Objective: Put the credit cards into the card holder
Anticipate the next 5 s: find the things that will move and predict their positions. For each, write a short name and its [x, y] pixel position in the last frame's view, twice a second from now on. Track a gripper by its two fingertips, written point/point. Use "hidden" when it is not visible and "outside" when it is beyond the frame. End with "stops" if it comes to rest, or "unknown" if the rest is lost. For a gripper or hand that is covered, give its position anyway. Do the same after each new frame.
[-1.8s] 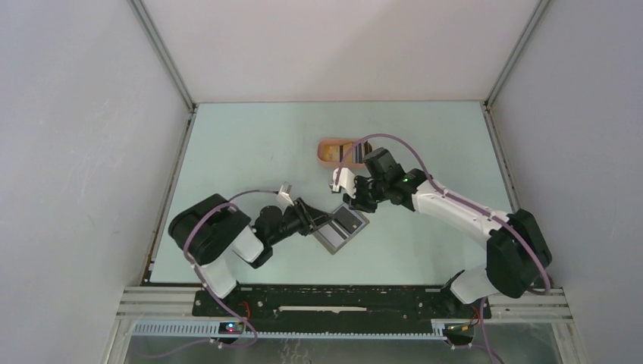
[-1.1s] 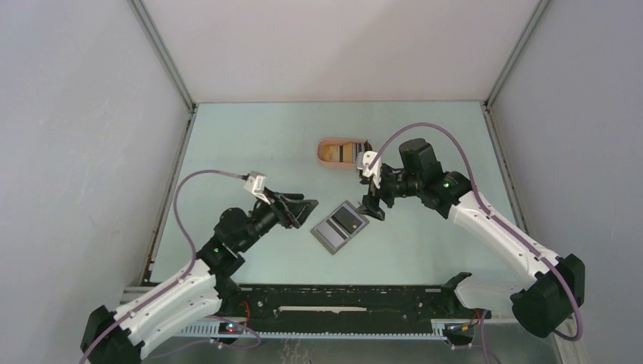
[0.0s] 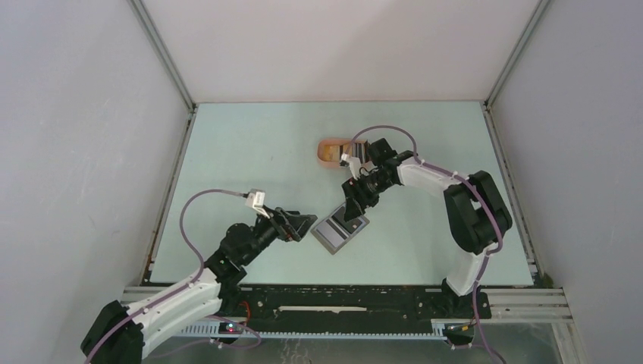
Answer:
robot's left gripper: [299, 212]/[315, 215] [305, 213]/[319, 215] [308, 216]/[322, 218] [312, 221]/[325, 223] stops

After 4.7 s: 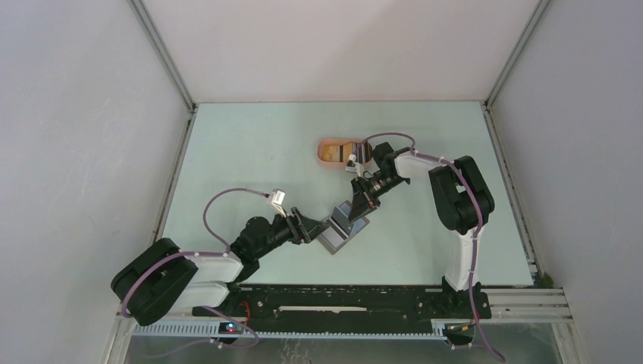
robot's left gripper: [317, 223]/[327, 224] [317, 223]/[328, 224] [317, 223]/[328, 224] [317, 224]/[328, 224] [317, 224]/[328, 224] [318, 223]/[328, 223] [328, 223]/[331, 223] [333, 229]/[333, 229] stops
robot's right gripper: [349, 220]/[349, 220] [347, 223]/[348, 224] [344, 225]/[346, 226] [343, 227]/[346, 228] [342, 229]/[345, 229] [340, 231]/[344, 231] [347, 222]/[348, 222] [363, 184]/[368, 181] [363, 137]/[370, 136] [365, 146]/[370, 145] [367, 152]/[367, 152]

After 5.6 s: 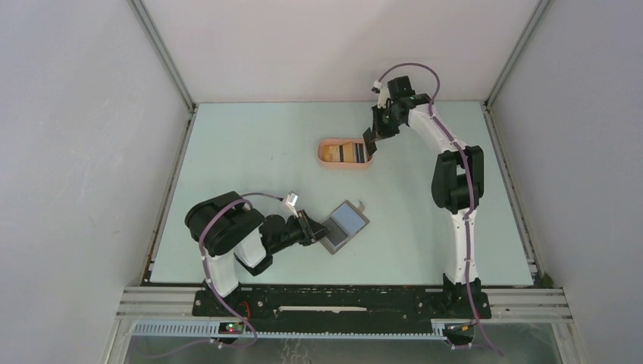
black credit card: [370, 142] [372, 153] [364, 183] [350, 211] [348, 218] [350, 222] [349, 225] [347, 225] [344, 224] stops
robot's left gripper: [331, 229]/[332, 228] [327, 228]/[330, 227] [321, 221]/[324, 223] [308, 225]/[312, 228] [314, 231]/[316, 232] [314, 234]/[317, 234] [314, 238]/[320, 237] stops
robot's right gripper: [372, 140]/[372, 140] [376, 148]/[376, 148] [366, 189]/[366, 189] [350, 213]/[350, 213] [350, 219]/[350, 219] [351, 220]/[351, 220] [350, 221]/[350, 221] [347, 223]/[347, 223] [345, 221]/[345, 221] stops

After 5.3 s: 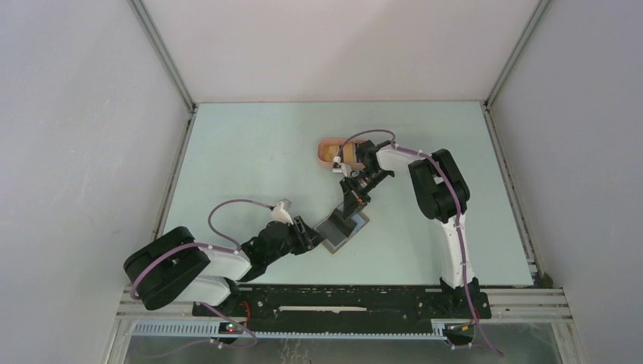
robot's right gripper: [343, 220]/[343, 220] [342, 220]/[342, 220] [343, 220]/[343, 220] [342, 221]/[342, 221] [341, 222]/[342, 221] [341, 223]/[342, 222] [339, 224]/[341, 223] [337, 228]/[340, 225] [335, 230]/[339, 225] [337, 228]/[342, 222] [334, 234]/[339, 228]

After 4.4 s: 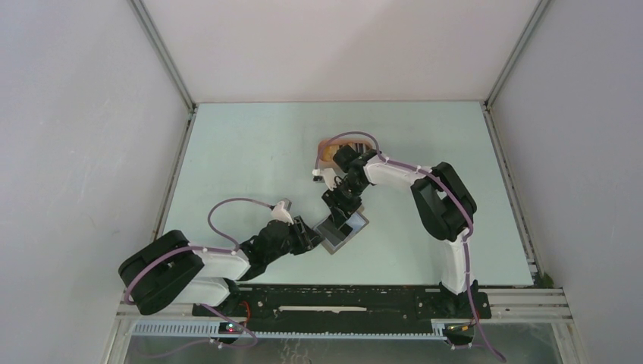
black credit card: [339, 224] [336, 229] [332, 235] [331, 235] [331, 235] [331, 235] [331, 235] [331, 235] [332, 237] stops
robot's left gripper: [316, 238]/[323, 236] [316, 238]/[323, 236] [315, 238]/[322, 236] [310, 234]/[320, 231] [305, 236]/[318, 233] [308, 241]/[322, 237] [313, 239]/[327, 234] [305, 233]/[321, 228] [310, 225]/[322, 219] [315, 233]/[323, 227] [309, 238]/[319, 232]
robot's right gripper: [337, 228]/[342, 222] [335, 233]/[340, 226] [333, 237]/[338, 231] [335, 230]/[339, 225] [347, 216]/[347, 215] [352, 223]/[352, 223] stops

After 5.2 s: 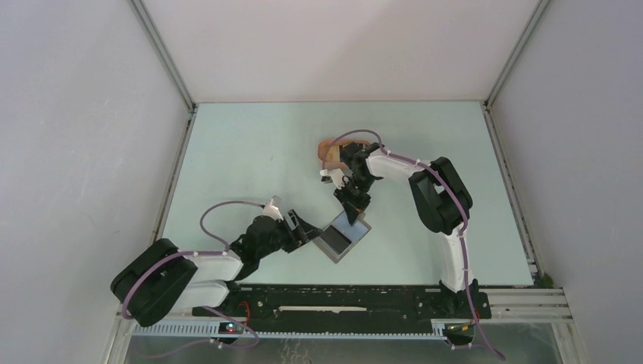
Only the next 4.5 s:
grey card holder with clear sleeves: [342, 235] [343, 236] [346, 236] [348, 235] [348, 235] [348, 235] [349, 233] [350, 230] stops
robot's left gripper: [309, 239]/[321, 232] [318, 240]/[328, 232] [321, 244]/[328, 236] [325, 245]/[329, 239] [325, 245]/[329, 239] [325, 246]/[329, 240] [327, 247]/[331, 241] [331, 241]/[334, 235] [339, 227]/[343, 221] [341, 220]/[346, 215]
robot's right gripper: [352, 224]/[352, 224] [351, 224]/[351, 224] [349, 226]/[350, 225] [352, 207]/[355, 202] [359, 207]/[363, 202] [359, 206]/[359, 206] [354, 210]/[354, 210] [348, 216]/[348, 216] [349, 215]/[349, 215] [354, 208]/[354, 208]

